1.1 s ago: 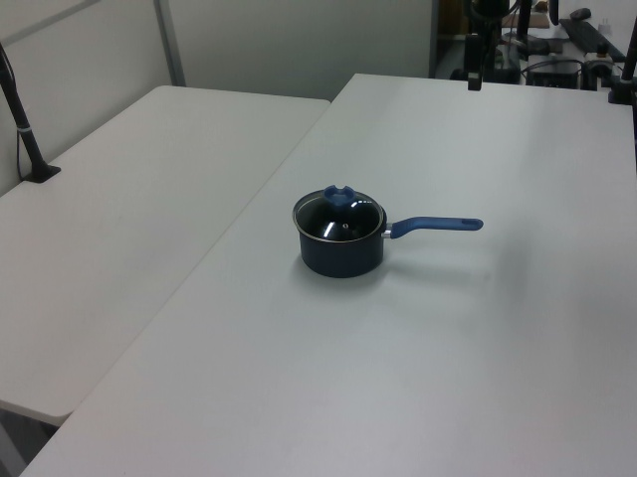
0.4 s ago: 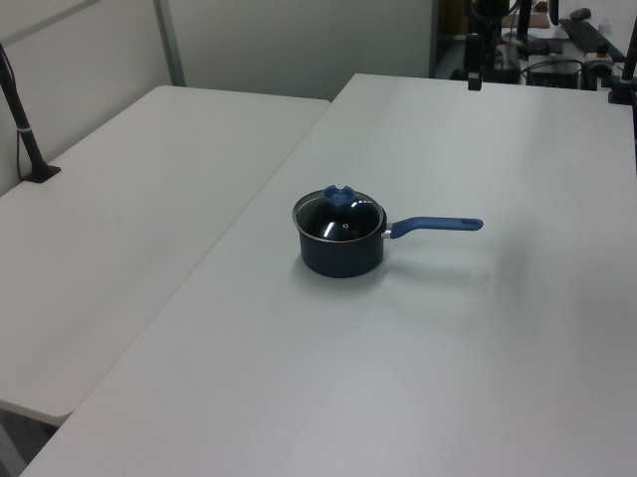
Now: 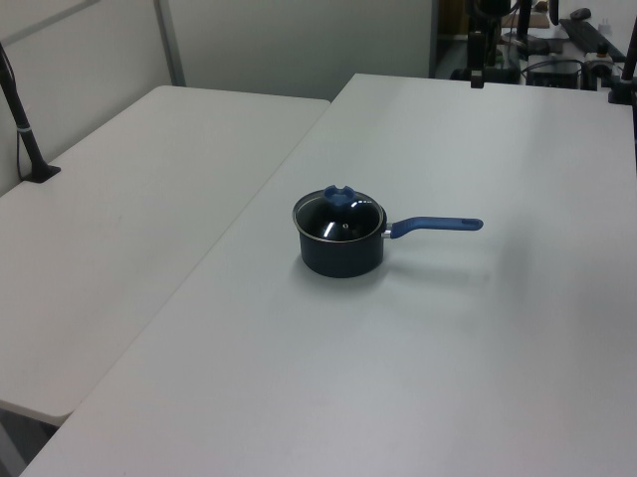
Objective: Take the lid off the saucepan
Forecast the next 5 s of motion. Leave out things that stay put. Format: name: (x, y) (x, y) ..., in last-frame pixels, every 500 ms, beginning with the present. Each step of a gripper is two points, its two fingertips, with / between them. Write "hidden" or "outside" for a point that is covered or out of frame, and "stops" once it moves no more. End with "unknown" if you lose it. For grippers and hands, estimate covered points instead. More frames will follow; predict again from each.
glass lid with blue knob: (338, 214) (338, 214) (338, 214) (338, 214) (338, 213) (337, 212) (336, 211) (344, 199) (382, 191) (449, 211) (458, 223)
gripper: (489, 66)/(478, 87) (471, 54)/(459, 72) (395, 96)/(382, 115) (352, 162)/(343, 186) (349, 177)/(342, 202) (349, 184)/(342, 208) (341, 189)/(336, 209) (338, 182)/(333, 200) (394, 159)/(391, 175) (452, 190)/(452, 207) (463, 199)/(464, 220)

